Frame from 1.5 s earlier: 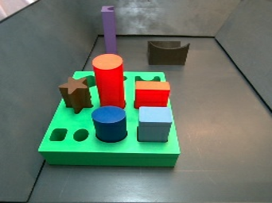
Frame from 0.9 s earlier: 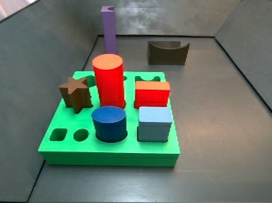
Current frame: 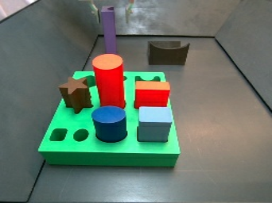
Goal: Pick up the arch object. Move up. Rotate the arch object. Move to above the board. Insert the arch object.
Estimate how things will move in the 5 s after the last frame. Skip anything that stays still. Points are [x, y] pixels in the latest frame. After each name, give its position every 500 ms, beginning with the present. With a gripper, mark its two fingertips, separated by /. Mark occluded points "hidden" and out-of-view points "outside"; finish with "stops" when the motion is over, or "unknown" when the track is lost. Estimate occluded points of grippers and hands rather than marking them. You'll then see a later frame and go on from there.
purple arch block: [110, 33] [113, 33] [116, 33] [118, 27] [120, 18] [121, 9] [120, 5] [119, 2] [120, 21] [121, 36] [121, 37]
gripper: [127, 23]/[102, 24] [127, 27]/[102, 28] [121, 28]/[110, 28] [120, 29]/[109, 29] [122, 19]/[110, 20] [125, 0]/[112, 1] outside outside [125, 15]/[112, 15] [131, 31]/[108, 31] [134, 16]/[106, 16]

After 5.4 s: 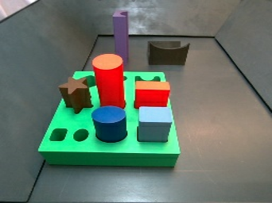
purple arch block: [121, 37] [121, 37] [121, 37] [121, 37] [121, 37] [121, 37] [121, 37] [113, 30] [100, 14] [103, 6] [117, 4]
gripper: [133, 1]/[103, 1] [131, 5]/[105, 2] [128, 6]/[108, 1] [124, 7]/[112, 0] [119, 7]/outside [117, 14]/[118, 6] [118, 34]/[119, 24] [112, 26]/[113, 21] [92, 5]/[94, 2] outside outside

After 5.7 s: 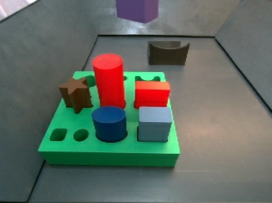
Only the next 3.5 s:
purple arch block: [137, 0] [131, 0] [130, 0] [134, 7] [140, 24] [146, 41] [149, 54] [151, 64]
gripper: outside outside outside outside [160, 10]/[139, 10] [159, 38]/[141, 38] [162, 42]/[144, 43] [162, 59]/[145, 59]

